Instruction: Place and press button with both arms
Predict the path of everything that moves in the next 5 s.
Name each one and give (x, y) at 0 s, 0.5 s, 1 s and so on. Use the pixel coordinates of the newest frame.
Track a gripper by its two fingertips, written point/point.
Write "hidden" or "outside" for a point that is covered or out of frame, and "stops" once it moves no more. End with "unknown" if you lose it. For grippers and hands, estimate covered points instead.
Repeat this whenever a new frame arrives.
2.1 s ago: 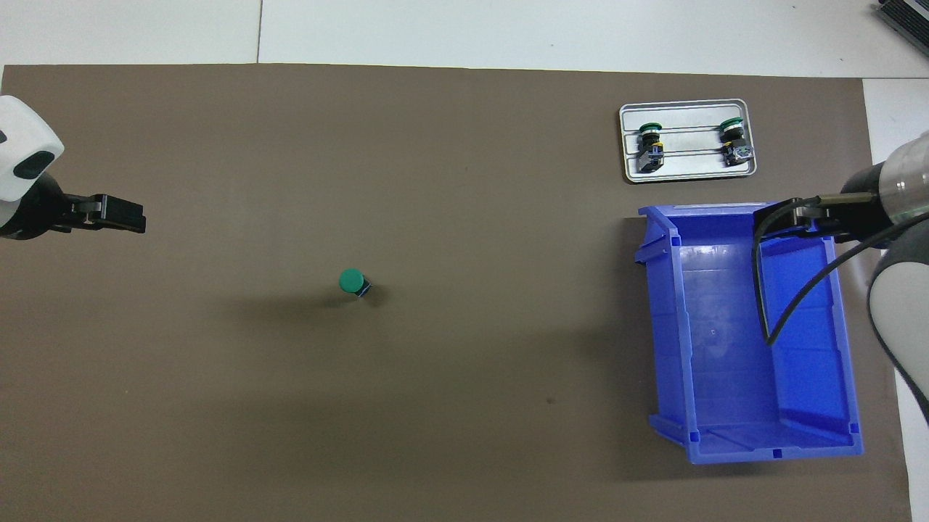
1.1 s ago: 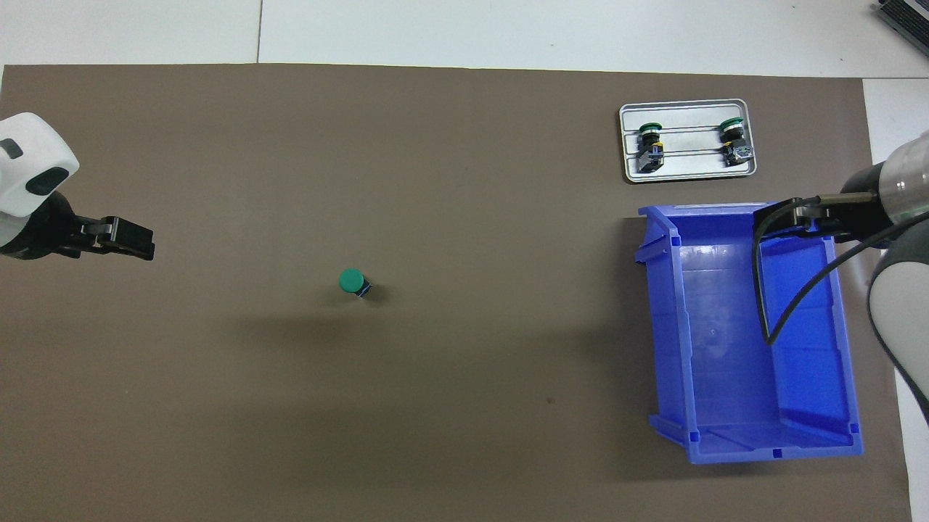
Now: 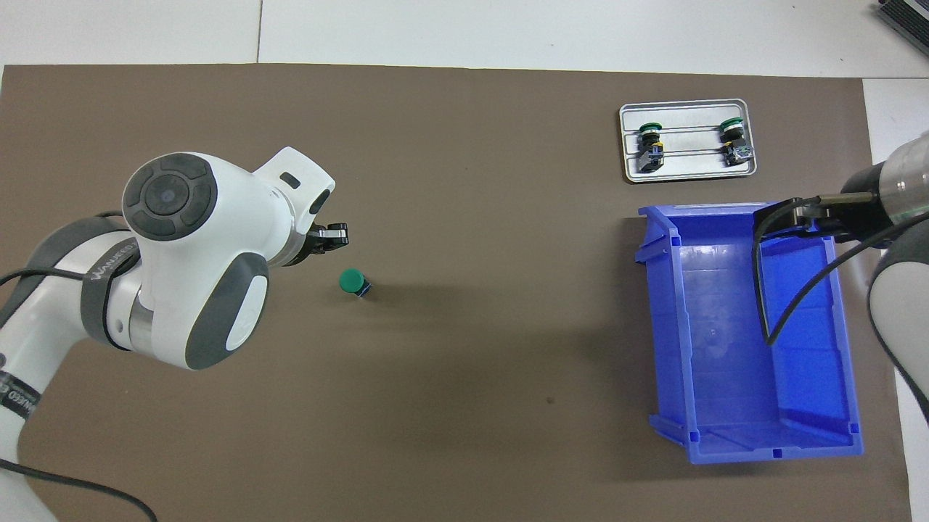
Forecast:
robot's left gripper: (320, 245)/(319, 245) (341, 259)/(340, 259) (349, 273)/(348, 273) (348, 273)/(347, 273) (329, 257)/(329, 257) (195, 226)/(194, 226) (173, 229)/(130, 230) (187, 230)/(112, 231) (185, 252)/(110, 247) (181, 251)/(105, 247) (172, 250)/(97, 247)
robot's right gripper: (835, 234)/(759, 233) (837, 234)/(761, 233) (837, 234)/(760, 233) (835, 233)/(759, 233) (818, 231)/(742, 232) (699, 241)/(626, 230) (570, 271)/(505, 249) (461, 289)/(403, 263) (415, 284)/(362, 256) (392, 274)/(344, 249) (388, 276)/(340, 252)

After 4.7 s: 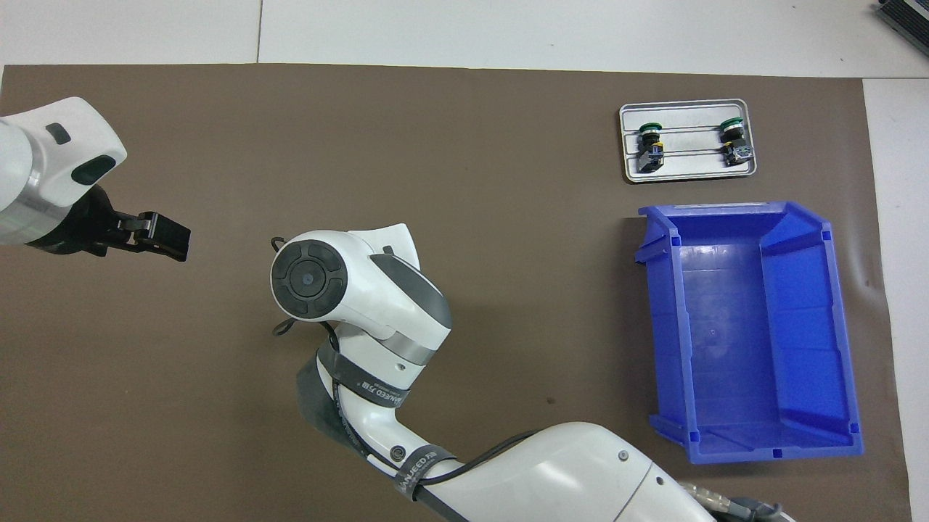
green push button: hidden hidden hidden hidden hidden hidden hidden (611, 260) (662, 253) (725, 249) (726, 247)
robot's right gripper: (391, 274)/(343, 250) (391, 281)/(344, 259) (383, 287)/(336, 266) (379, 290)/(337, 271) (370, 285)/(347, 275) (368, 282)/(346, 272) (442, 250)/(419, 236) (573, 252)/(547, 239) (692, 245)/(662, 238) (759, 235)/(730, 238) (743, 234)/(719, 241)

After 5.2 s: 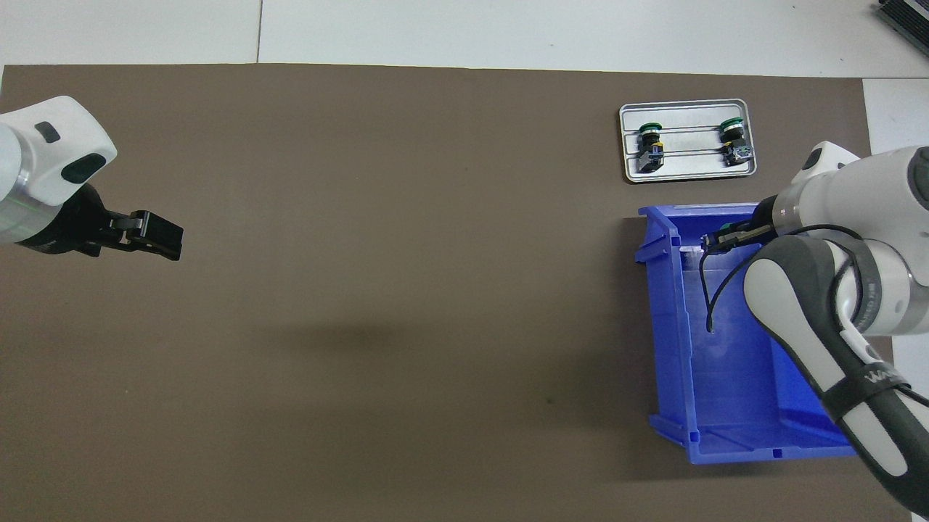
robot's right gripper: (736, 233)/(713, 239) (722, 232)/(700, 238) (739, 229)/(696, 236) (777, 240)/(718, 233) (804, 221)/(734, 210) (792, 209)/(718, 199) (823, 225)/(745, 214) (842, 234)/(763, 225) (841, 241)/(764, 233) (845, 247)/(767, 242) (849, 248)/(772, 243)

